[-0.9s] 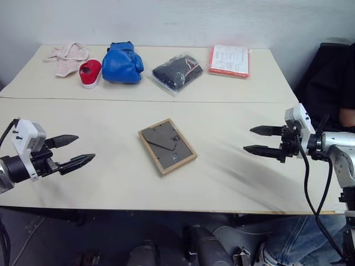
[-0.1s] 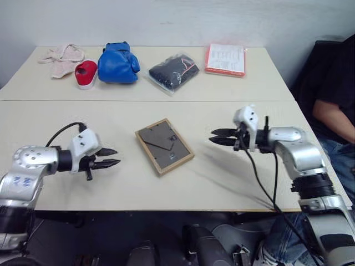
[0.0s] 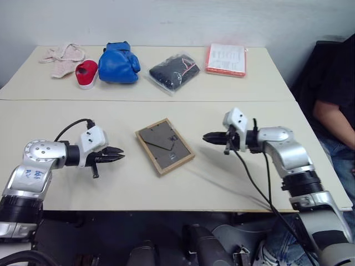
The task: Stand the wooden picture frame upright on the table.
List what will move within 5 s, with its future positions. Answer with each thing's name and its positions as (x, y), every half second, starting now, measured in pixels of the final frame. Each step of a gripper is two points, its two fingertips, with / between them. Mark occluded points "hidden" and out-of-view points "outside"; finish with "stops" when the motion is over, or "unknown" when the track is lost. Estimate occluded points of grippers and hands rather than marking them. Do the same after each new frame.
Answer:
wooden picture frame: (165, 146) (166, 147) (167, 147) (170, 148) (170, 146) (168, 141) (174, 132) (174, 128) (171, 128) (172, 131) (167, 135)
left gripper: (124, 151)/(125, 156) (128, 153)/(129, 156) (132, 155)/(133, 156) (151, 157)/(154, 156) (168, 159)/(172, 156) (166, 159)/(169, 156) (170, 153)/(173, 151) (169, 150)/(172, 148) (165, 151)/(168, 149) (166, 155)/(169, 153) (145, 139)/(151, 134)
right gripper: (203, 136)/(202, 139) (201, 144)/(201, 146) (199, 152)/(199, 154) (193, 155)/(193, 157) (189, 156)/(189, 158) (191, 152)/(191, 157) (184, 121)/(179, 140) (178, 118)/(174, 144) (193, 116)/(194, 138) (184, 108)/(187, 124) (178, 117)/(181, 121)

